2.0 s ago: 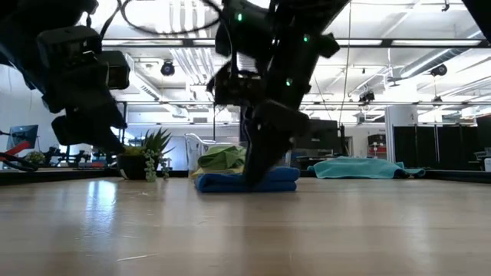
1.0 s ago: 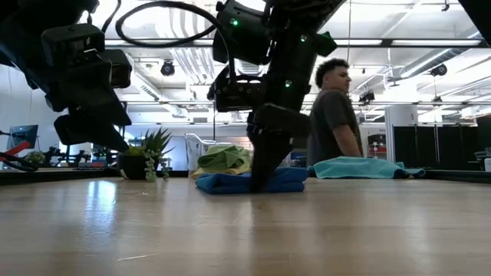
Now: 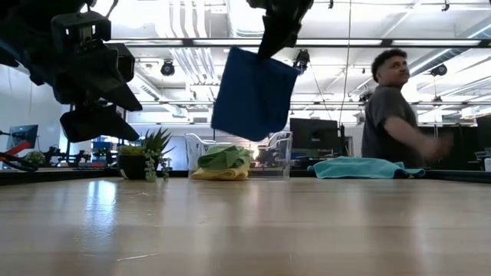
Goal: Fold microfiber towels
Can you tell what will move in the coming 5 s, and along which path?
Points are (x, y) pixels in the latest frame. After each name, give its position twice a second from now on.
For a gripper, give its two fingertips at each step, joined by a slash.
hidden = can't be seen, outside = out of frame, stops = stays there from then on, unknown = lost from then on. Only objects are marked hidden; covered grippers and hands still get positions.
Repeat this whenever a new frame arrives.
blue microfiber towel: (254, 94) (259, 123) (263, 146) (265, 143) (268, 140) (267, 143) (264, 151) (263, 155) (263, 161) (264, 165) (267, 166)
robot's left gripper: (136, 139)/(139, 114) (138, 139)/(142, 115) (139, 139)/(144, 115) (141, 138)/(146, 116) (141, 139)/(145, 116) (141, 138)/(145, 116) (140, 139)/(144, 116) (139, 139)/(143, 115) (135, 152)/(140, 131) (147, 157)/(153, 132) (151, 153)/(156, 127)
robot's right gripper: (258, 64)/(258, 64) (260, 83)/(260, 83) (261, 128)/(261, 128) (264, 98)/(264, 98) (269, 107)/(269, 107) (271, 141)/(271, 141) (256, 131)/(257, 132) (259, 129)/(260, 130) (257, 169)/(257, 169) (267, 145)/(267, 145) (283, 169)/(283, 169)

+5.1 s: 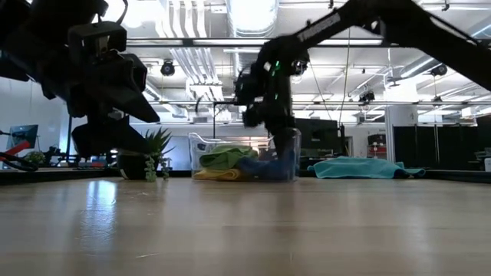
teal microfiber towel: (363, 169) (363, 169) (363, 169) (363, 169) (369, 151) (375, 133) (375, 119) (353, 119) (361, 111) (361, 107) (311, 67)
robot's left gripper: (151, 152)/(156, 126) (170, 121)/(172, 92) (195, 59)/(198, 33) (193, 59)/(198, 37) (195, 54)/(197, 29) (209, 42)/(203, 19) (277, 39)/(275, 13) (318, 33)/(313, 2) (288, 103)/(284, 83) (267, 127)/(267, 126) (221, 82)/(221, 82)
robot's right gripper: (282, 160)/(282, 160) (300, 96)/(300, 96) (324, 143)/(326, 144) (324, 177)/(327, 177) (327, 145)/(327, 145) (342, 50)/(342, 50) (332, 13)/(333, 13) outside outside outside (332, 37)/(332, 37)

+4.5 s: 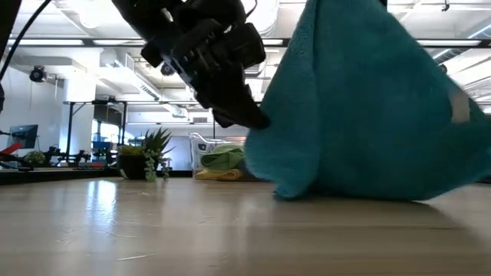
teal microfiber towel: (361, 107) (311, 67) (261, 27) (268, 52) (274, 78) (273, 99) (259, 111) (274, 133) (289, 157) (274, 169) (277, 177)
robot's left gripper: (267, 127)/(267, 126) (221, 82)/(221, 82) outside (204, 12)/(204, 12) (218, 39)/(218, 39) (203, 14)/(203, 14) (76, 107)/(76, 107) (87, 37)/(87, 37) (164, 103)/(164, 103) (184, 122)/(184, 122) (184, 155)/(182, 155)
robot's right gripper: outside (332, 37)/(332, 37) (320, 4)/(320, 4) (334, 4)/(334, 4) (333, 19)/(333, 19) (331, 16)/(331, 16) (410, 72)/(410, 72) (471, 15)/(471, 15) (430, 118)/(430, 118) (375, 145)/(375, 145) (381, 155)/(382, 156)

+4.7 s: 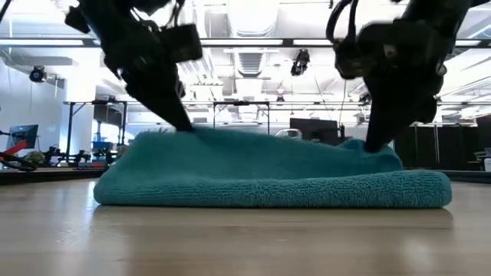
teal microfiber towel: (269, 173) (282, 180) (296, 186) (307, 190) (307, 188) (307, 185) (318, 183) (345, 182) (373, 180) (382, 176) (380, 172)
robot's left gripper: (188, 134)/(188, 134) (182, 151)/(181, 150) (145, 191)/(151, 175) (145, 200)/(157, 182) (156, 234)/(169, 215) (157, 214)/(158, 213) (202, 126)/(202, 126) (272, 96)/(272, 95) (364, 110)/(364, 110) (371, 124)/(378, 106) (360, 86)/(369, 40)
robot's right gripper: (370, 152)/(371, 152) (368, 133)/(372, 137) (292, 56)/(297, 79) (265, 65)/(271, 80) (274, 71)/(279, 86) (288, 185)/(294, 191) (287, 188)/(292, 193) (361, 94)/(362, 101) (455, 32)/(454, 44) (468, 25)/(466, 37) (435, 23)/(434, 36)

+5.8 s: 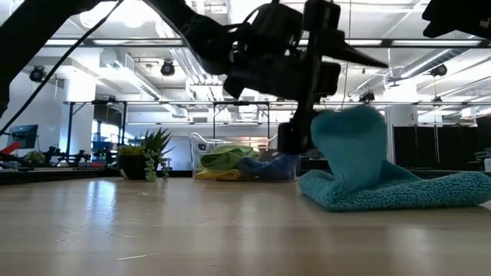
teal microfiber towel: (380, 173) (381, 178) (381, 178) (381, 178) (387, 178) (397, 178) (423, 178) (431, 180) (430, 180) (431, 182) (421, 182)
robot's left gripper: (372, 116)/(385, 66) (319, 142)/(339, 103) (183, 178)/(186, 161) (120, 189)/(133, 161) (107, 195)/(123, 165) (116, 193)/(131, 164) (142, 173)/(154, 138) (314, 124)/(323, 91) (343, 174)/(356, 158) (342, 177)/(348, 170) (327, 184)/(327, 184)
robot's right gripper: (427, 21)/(427, 34) (397, 42)/(399, 51) (342, 76)/(339, 86) (336, 140)/(329, 148) (333, 160)/(331, 162) (389, 142)/(389, 142) (469, 162)/(457, 164) (440, 65)/(431, 85) (464, 97)/(455, 116) (436, 113)/(433, 124) (409, 117)/(410, 125)

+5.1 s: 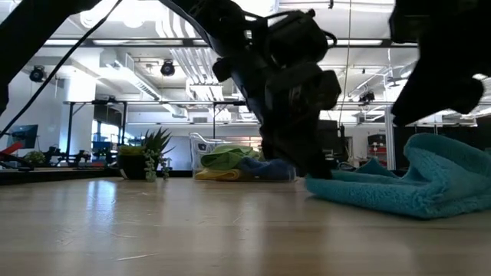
teal microfiber towel: (418, 182) (384, 181) (357, 184) (338, 185) (318, 186) (318, 184) (318, 175) (315, 171) (317, 168) (314, 163) (305, 159)
robot's left gripper: (326, 178)/(326, 178) (301, 174)/(301, 174) (260, 157)/(260, 157) (246, 157)/(247, 155) (245, 159)/(248, 155) (245, 160)/(247, 155) (259, 184)/(264, 178) (270, 156)/(270, 156) (265, 152)/(265, 152) (270, 145)/(270, 145) (251, 185)/(251, 185)
robot's right gripper: (396, 116)/(397, 124) (406, 160)/(406, 166) (407, 140)/(408, 148) (333, 150)/(342, 160) (326, 186)/(333, 191) (321, 162)/(321, 163) (307, 133)/(307, 133) (307, 134)/(307, 134) (308, 133)/(308, 133) (300, 120)/(300, 120) (288, 118)/(288, 118)

